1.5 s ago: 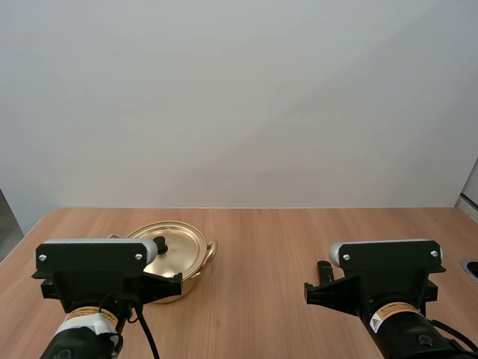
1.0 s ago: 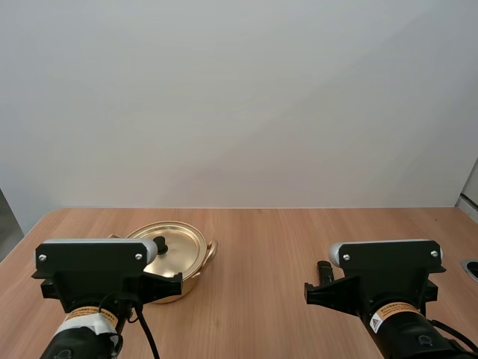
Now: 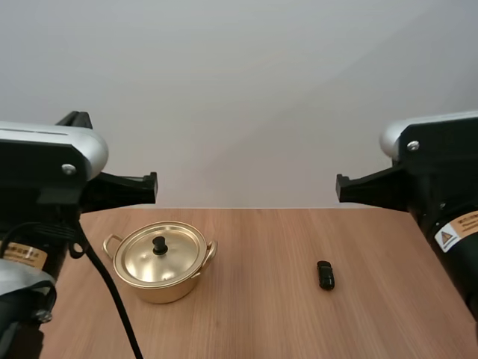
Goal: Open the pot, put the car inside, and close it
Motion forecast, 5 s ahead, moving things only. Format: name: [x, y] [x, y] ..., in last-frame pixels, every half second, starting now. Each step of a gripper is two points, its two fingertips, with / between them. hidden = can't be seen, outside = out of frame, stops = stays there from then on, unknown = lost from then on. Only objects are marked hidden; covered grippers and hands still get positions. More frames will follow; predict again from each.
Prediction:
gold pot lid with black knob: [160, 254] [160, 254] [160, 254] [160, 254] [160, 254] [160, 254] [160, 254] [160, 254] [160, 254] [160, 254] [163, 230]
robot's left gripper: [80, 121]/[80, 121] [107, 89]/[107, 89] [130, 155]/[130, 155] [143, 191]/[150, 194] [134, 211]/[164, 224] [147, 228]/[175, 238] [144, 227]/[171, 239] [146, 235]/[172, 246] [147, 239]/[172, 250] [147, 239]/[172, 250] [155, 240]/[165, 246]
robot's right gripper: [400, 134]/[400, 134] [365, 169]/[365, 169] [347, 204]/[347, 204] [341, 226]/[341, 226] [345, 224]/[345, 224] stops

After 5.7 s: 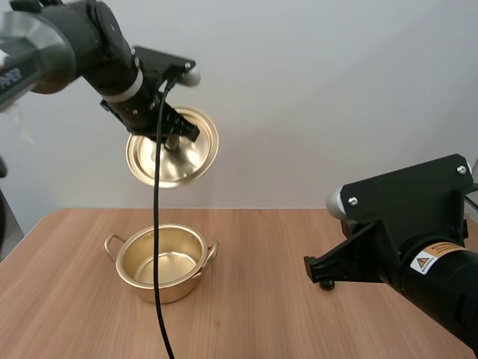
black toy car: [326, 274] [326, 274] [326, 274] [326, 274] [326, 274] [326, 274] [326, 274] [326, 274] [325, 274] [316, 263] [285, 207]
robot's left gripper: [160, 133]/[174, 138] outside outside outside outside outside outside outside outside outside outside
robot's right gripper: [348, 223]/[348, 223] [348, 223]/[348, 223] [346, 207]/[346, 207] [339, 176]/[339, 176] [324, 215]/[329, 214] [310, 243]/[338, 236] [311, 257]/[341, 250] [313, 270]/[343, 263] [308, 277]/[334, 271] [314, 274]/[328, 270] [299, 218]/[314, 214]

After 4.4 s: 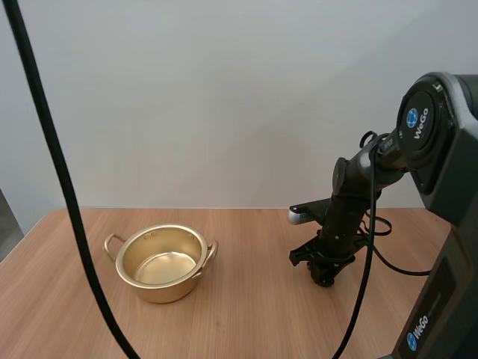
black toy car: [323, 274] [291, 218] [260, 162] [179, 201] [165, 246] [161, 258] [153, 261] [157, 264] [159, 265] stops
robot's right gripper: [314, 275]/[328, 271] [305, 236]/[320, 232] [249, 166]/[262, 160] [189, 180]/[202, 171] [162, 248]/[172, 237] [157, 265]/[166, 254] [151, 271]/[158, 257] [155, 272]/[161, 258] [155, 272]/[161, 258] [160, 270]/[168, 252] [158, 266]/[167, 246]

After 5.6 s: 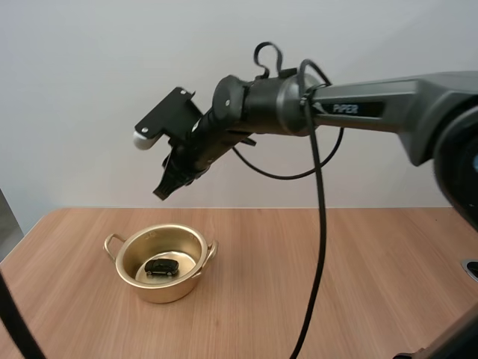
gold pot lid with black knob: hidden hidden hidden [132, 44] [151, 114] [160, 190] [162, 230] [162, 247] [159, 253] [157, 257] [158, 258]
robot's left gripper: outside outside outside [117, 37]/[136, 45] [138, 102]/[152, 109] [151, 181]/[164, 187] [153, 220]/[165, 225] [154, 232]/[165, 237] [149, 236]/[161, 242] [149, 243]/[162, 249] [144, 241]/[168, 251]
robot's right gripper: [167, 179]/[175, 169] [254, 94]/[254, 94] [356, 32]/[356, 32] outside [362, 22]/[362, 22] [362, 22]/[362, 22] [360, 27]/[360, 27] [354, 36]/[354, 36] stops

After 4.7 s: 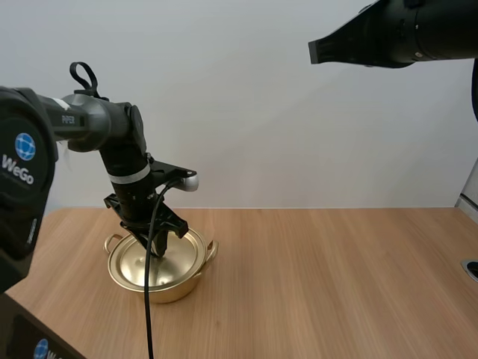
robot's left gripper: [149, 243]/[162, 249] [142, 239]/[170, 252] [140, 206]/[170, 221] [117, 105]/[160, 112] [69, 53]/[129, 56] [89, 180]/[143, 183] [91, 179]/[140, 177] [85, 177]/[127, 178] [92, 191]/[133, 194] [106, 215]/[143, 219] [117, 250]/[151, 250]
robot's right gripper: [354, 36]/[354, 36] [353, 35]/[353, 35] [353, 36]/[353, 36] [353, 37]/[353, 37] [352, 37]/[352, 37] [363, 15]/[363, 15] [357, 9]/[357, 9] [357, 5]/[357, 5] [360, 13]/[360, 13] [366, 21]/[366, 21] [361, 27]/[361, 27]

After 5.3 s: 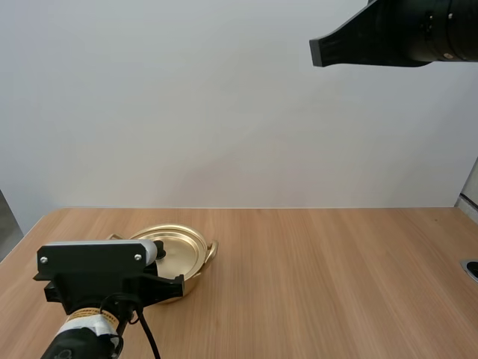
robot's right gripper: [361, 26]/[361, 26] [361, 26]/[361, 26] [360, 32]/[360, 32] [336, 116]/[336, 116] [324, 164]/[330, 163] [332, 178]/[352, 177] [330, 210]/[349, 206] [333, 239]/[351, 239] [333, 243]/[351, 244] [342, 239]/[361, 238] [340, 258]/[355, 258]

